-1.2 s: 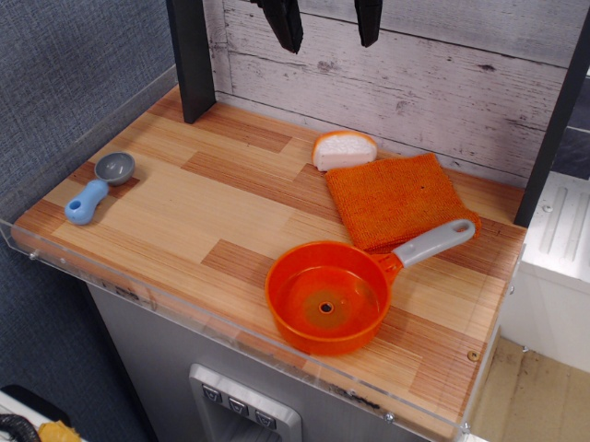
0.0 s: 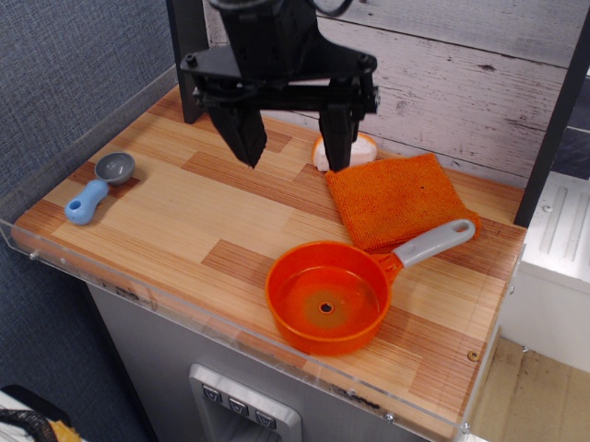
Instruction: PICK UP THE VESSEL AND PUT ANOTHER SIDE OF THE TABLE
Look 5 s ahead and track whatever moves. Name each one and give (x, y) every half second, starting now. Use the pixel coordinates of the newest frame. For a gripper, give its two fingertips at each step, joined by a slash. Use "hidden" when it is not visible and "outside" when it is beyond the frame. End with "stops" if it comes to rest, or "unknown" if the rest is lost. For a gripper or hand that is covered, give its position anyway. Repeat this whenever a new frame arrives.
orange pan with grey handle: (345, 289) (345, 289) (345, 289) (345, 289) (340, 292) (343, 300) (356, 307) (363, 252) (328, 161) (267, 118) (249, 135)
black robot gripper: (252, 167)/(338, 170) (225, 217)/(308, 222) (215, 269)/(294, 276) (227, 306)/(302, 316) (237, 325)/(292, 333) (249, 324)/(278, 329) (259, 318)/(280, 322) (260, 265)/(278, 266) (229, 182)/(247, 181) (183, 142)/(199, 139) (174, 155)/(189, 152)

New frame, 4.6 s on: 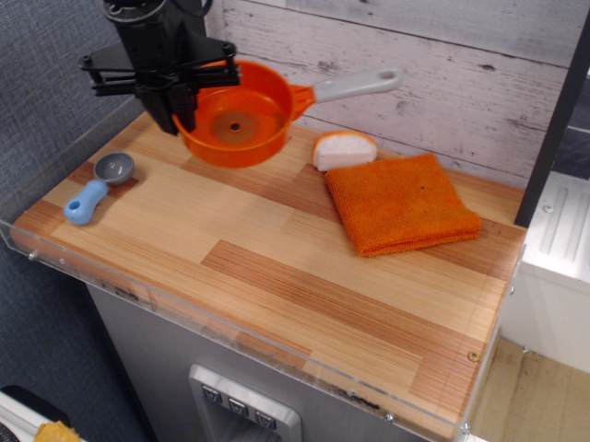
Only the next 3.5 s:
orange pan with grey handle: (255, 110) (248, 141) (244, 163) (246, 168) stops
black robot gripper: (173, 134)/(190, 131) (174, 160)/(189, 157) (175, 183)/(194, 180) (171, 200)/(208, 194) (167, 190)/(224, 184) (164, 139)/(228, 131) (195, 87)/(271, 77) (219, 82)/(292, 76)

